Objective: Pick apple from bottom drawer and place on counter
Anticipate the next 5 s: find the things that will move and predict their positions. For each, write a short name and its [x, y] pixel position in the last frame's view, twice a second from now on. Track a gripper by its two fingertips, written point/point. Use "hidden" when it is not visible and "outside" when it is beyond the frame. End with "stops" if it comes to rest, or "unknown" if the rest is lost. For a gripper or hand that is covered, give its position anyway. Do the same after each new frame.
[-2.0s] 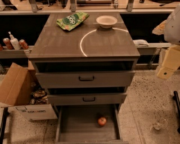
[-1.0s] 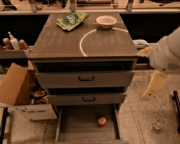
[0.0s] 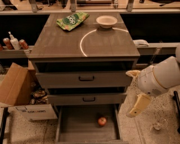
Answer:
robot gripper with yellow fingers: [126, 73]/[128, 116] [128, 81]/[127, 121] [126, 92]/[122, 127] [124, 94]/[122, 128] [122, 97]/[121, 129] [118, 101]/[117, 131] [117, 104]/[115, 133] [116, 108]/[114, 135] [115, 112]/[112, 138] [112, 113]/[109, 138] [112, 113]/[109, 137]

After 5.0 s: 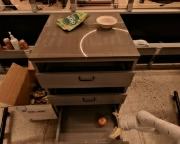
red apple: [102, 121] [102, 121] [102, 121] [102, 121] [102, 121] [102, 121] [102, 121] [102, 121] [102, 122] [104, 122] [109, 122]
robot gripper with yellow fingers: [112, 113]/[109, 137] [112, 111]/[108, 134] [110, 110]/[106, 132] [108, 109]/[104, 131] [106, 109]/[102, 131] [104, 109]/[101, 130] [104, 110]/[100, 130] [102, 113]/[99, 128] [100, 115]/[99, 126] [102, 116]/[101, 127] [105, 116]/[106, 129]

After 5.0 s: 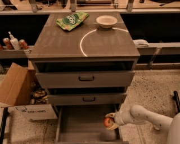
red apple: [109, 122] [108, 121] [108, 115] [108, 110] [109, 106] [111, 101] [117, 94] [120, 85] [118, 73] [117, 61] [116, 53]
robot gripper with yellow fingers: [105, 116]/[106, 129] [105, 115]/[106, 128] [103, 109]/[106, 122] [103, 103]/[106, 117] [104, 100]/[107, 114] [106, 94]/[110, 110] [112, 86]/[115, 102] [114, 77]/[118, 94] [113, 66]/[117, 83] [111, 54]/[115, 72] [110, 44]/[114, 63]

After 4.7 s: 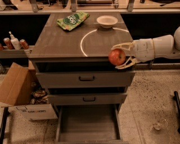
red apple: [117, 57] [115, 50] [114, 41] [112, 33] [108, 30] [105, 31] [102, 32] [100, 34] [98, 35] [97, 36] [96, 36]
robot gripper with yellow fingers: [111, 49]/[115, 68] [110, 42]/[114, 61] [109, 32]/[112, 51] [107, 24]/[110, 43] [104, 21]/[106, 39] [101, 22]/[103, 40] [98, 24]/[99, 40] [96, 26]/[97, 41] [94, 27]/[95, 42] [93, 28]/[94, 43] [93, 29]/[94, 43]

